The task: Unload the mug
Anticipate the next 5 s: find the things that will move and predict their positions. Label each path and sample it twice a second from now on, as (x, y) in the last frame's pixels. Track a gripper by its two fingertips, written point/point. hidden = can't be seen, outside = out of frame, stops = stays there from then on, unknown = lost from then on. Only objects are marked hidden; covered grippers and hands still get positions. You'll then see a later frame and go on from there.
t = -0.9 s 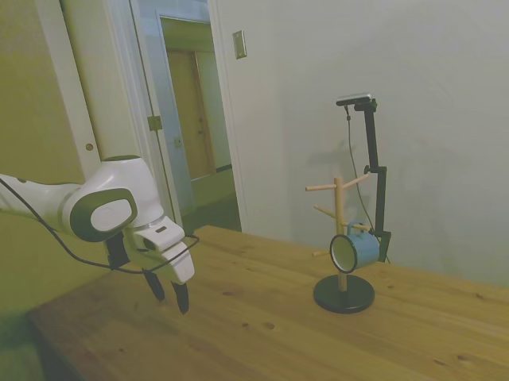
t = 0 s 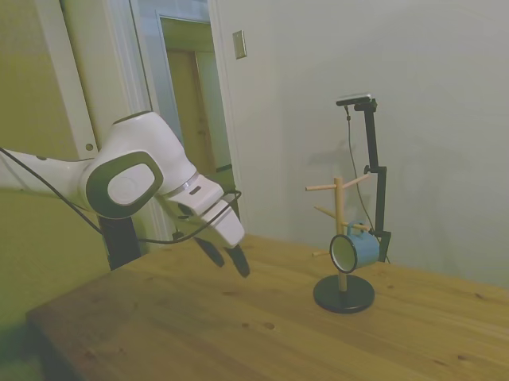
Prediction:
gripper: (247, 274)/(224, 264) (295, 269)/(272, 259) (336, 263)/(311, 253) (370, 264)/(343, 253) (383, 267)/(356, 256) (400, 269)/(372, 257) (398, 271)/(371, 260) (388, 266)/(374, 260) (380, 262)/(376, 261) (373, 258)/(373, 258) (369, 253)/(369, 253)

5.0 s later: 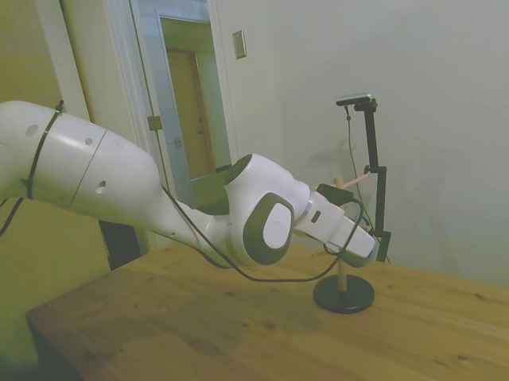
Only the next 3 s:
blue enamel mug: (349, 244) (328, 251) (288, 257) (249, 267) (253, 284) (257, 298) (256, 299)
gripper: (369, 253)/(369, 253) (401, 272)/(401, 272) (290, 255)/(290, 255) (263, 279)/(263, 279) (265, 296)/(265, 296) (270, 307)/(270, 307) (269, 307)/(269, 307)

